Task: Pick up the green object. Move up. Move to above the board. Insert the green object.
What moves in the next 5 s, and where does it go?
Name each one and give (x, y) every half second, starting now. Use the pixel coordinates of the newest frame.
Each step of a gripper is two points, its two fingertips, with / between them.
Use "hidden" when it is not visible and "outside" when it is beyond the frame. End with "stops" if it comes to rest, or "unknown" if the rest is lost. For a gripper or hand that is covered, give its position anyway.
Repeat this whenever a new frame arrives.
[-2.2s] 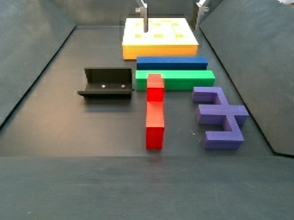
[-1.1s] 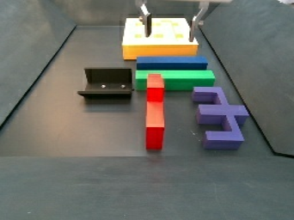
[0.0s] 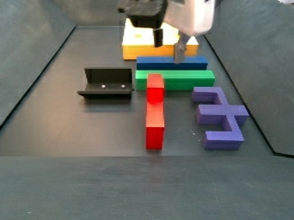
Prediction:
green bar: (175, 80) (175, 80) (175, 80) (175, 80) (175, 81) (176, 82) (176, 83) (177, 83) (179, 76) (183, 50) (187, 24)
gripper: (159, 46)/(176, 61) (163, 54)/(169, 70) (177, 60)/(183, 76) (177, 66)/(185, 82) (174, 69)/(181, 86) (173, 73)/(179, 90) (174, 77)/(177, 85) (176, 77)/(179, 85) (177, 74)/(180, 82) (176, 72)/(179, 79) (178, 51)/(181, 58)

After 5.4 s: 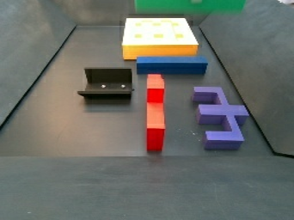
green bar: (190, 3) hidden hidden hidden hidden hidden hidden (174, 4) (172, 13) (170, 19) (169, 20)
gripper: outside outside outside outside outside outside outside outside (165, 11)/(176, 11) (163, 15)/(173, 15) (162, 16)/(172, 17)

